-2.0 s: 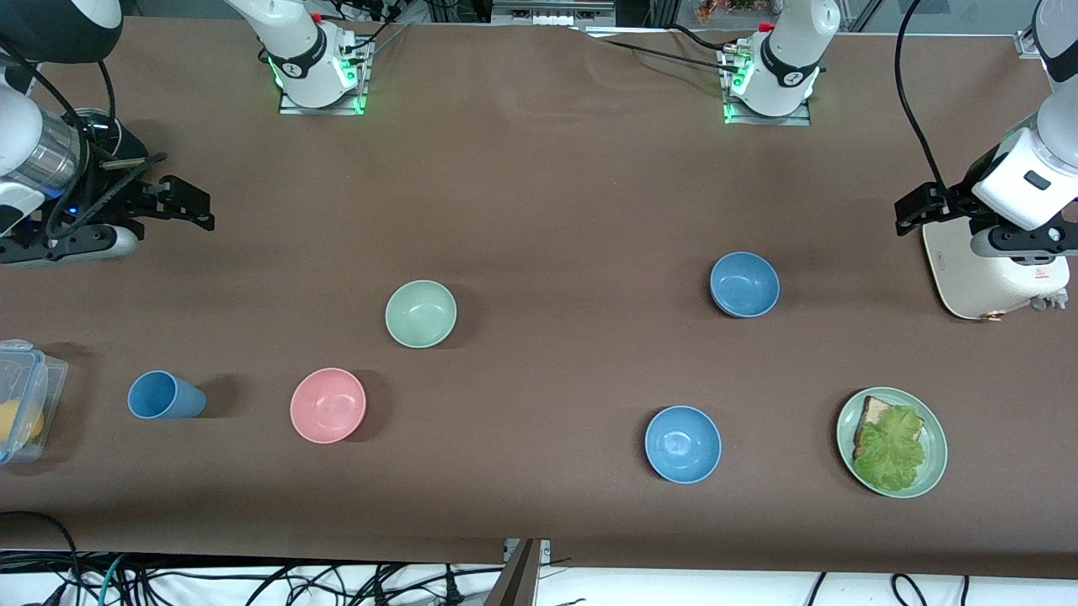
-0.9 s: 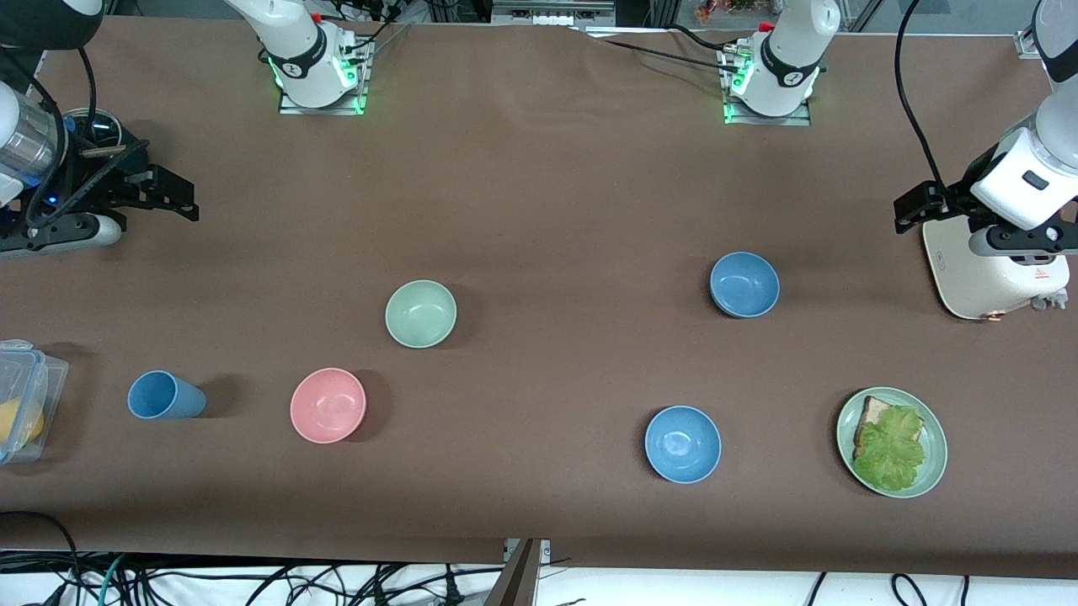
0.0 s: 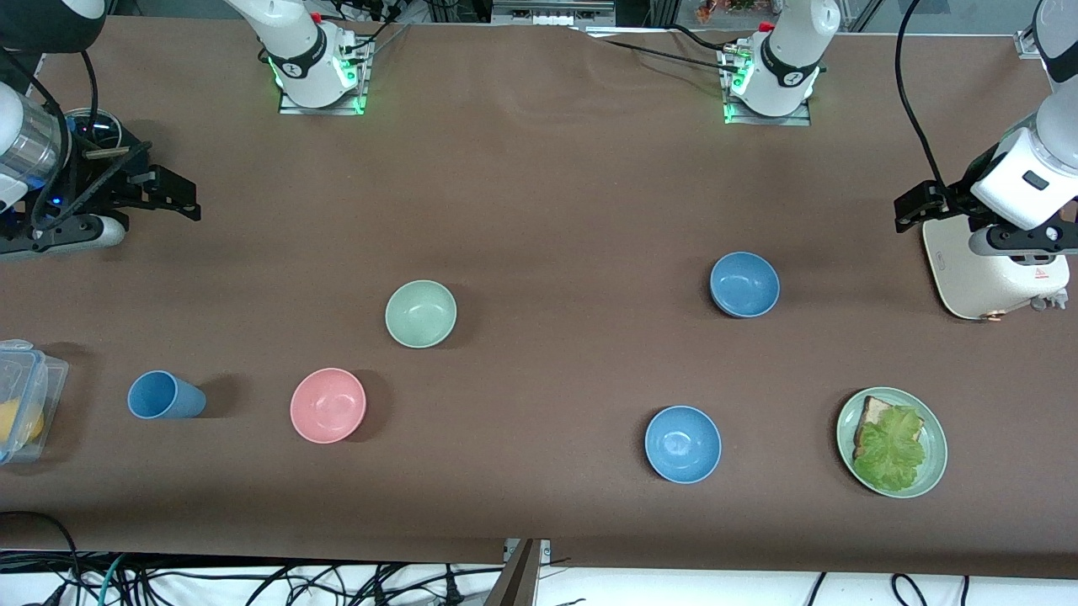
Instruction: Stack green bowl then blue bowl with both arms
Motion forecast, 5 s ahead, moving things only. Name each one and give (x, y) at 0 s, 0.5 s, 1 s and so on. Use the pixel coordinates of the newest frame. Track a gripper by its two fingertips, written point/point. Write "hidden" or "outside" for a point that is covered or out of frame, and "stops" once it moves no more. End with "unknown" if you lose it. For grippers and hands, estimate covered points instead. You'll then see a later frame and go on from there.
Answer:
green bowl: (421, 313) (421, 313) (421, 313) (421, 313) (421, 313) (421, 313) (443, 311) (513, 305) (575, 301) stops
robot's left gripper: (900, 226)/(968, 224) (909, 226)/(977, 223) (899, 224)/(967, 223) (897, 223)/(966, 223) (888, 218)/(958, 219) (889, 218)/(958, 219) (890, 216)/(959, 217) (888, 207)/(957, 207) stops
robot's right gripper: (132, 224)/(196, 214) (135, 224)/(199, 214) (138, 227)/(202, 217) (221, 257)/(278, 246) (355, 305)/(401, 297) (374, 315)/(413, 309) (392, 314)/(405, 313) (466, 303)/(468, 303) (544, 301)/(546, 301) (537, 308)/(552, 309) (435, 322)/(485, 326)

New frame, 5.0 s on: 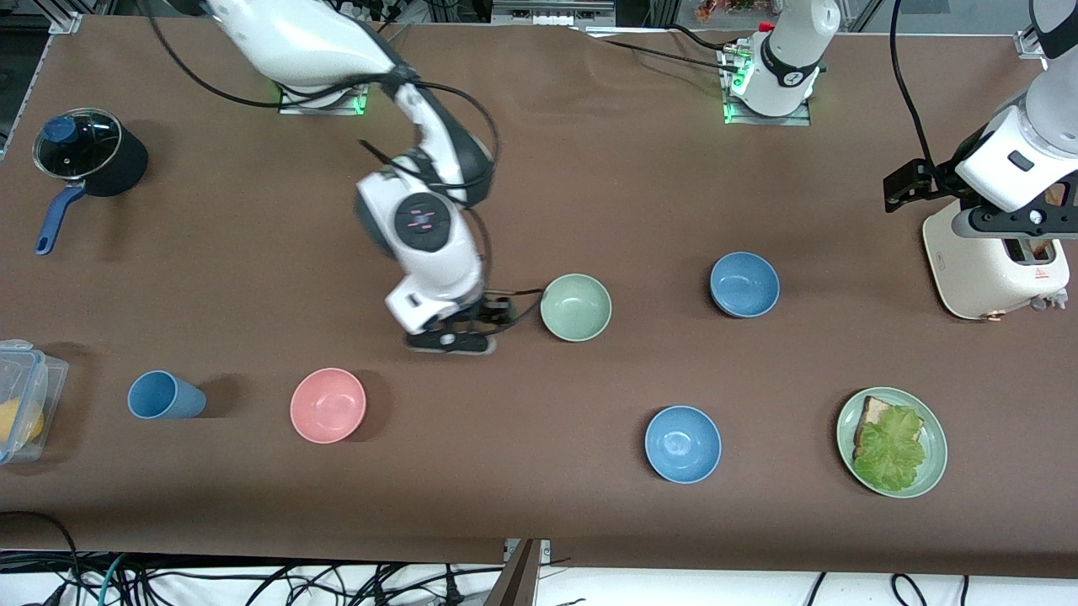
blue bowl: (744, 284) (744, 284) (744, 284) (744, 284) (744, 284) (744, 284) (744, 284) (743, 285) (735, 287) (726, 290) (686, 291)
robot's left gripper: (890, 205)/(959, 206) (891, 206)/(960, 206) (893, 207)/(963, 207) (894, 208)/(964, 208) (886, 218)/(954, 219) (833, 277)/(889, 280) (772, 291)/(817, 303) (745, 285)/(782, 300) (761, 295)/(768, 298) (778, 306)/(780, 307) (719, 309)/(722, 310)
robot's right gripper: (449, 322)/(497, 325) (329, 301)/(385, 303) (249, 287)/(306, 288) (191, 252)/(251, 253) (181, 232)/(242, 231) (162, 240)/(224, 239) (158, 244)/(221, 243) stops

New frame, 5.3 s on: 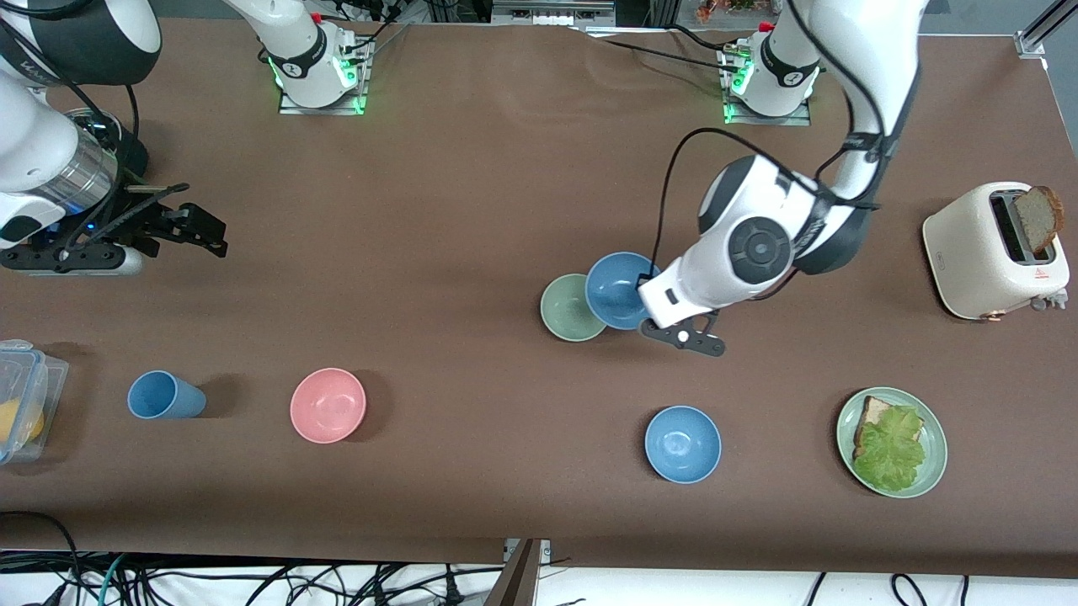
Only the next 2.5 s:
blue bowl: (625, 290) (588, 296) (576, 302) stops
robot's left gripper: (657, 301)/(660, 302) (617, 308)/(619, 309) (604, 305)/(611, 307) (616, 311)/(656, 319) (724, 280)/(781, 283) (848, 257)/(910, 257)

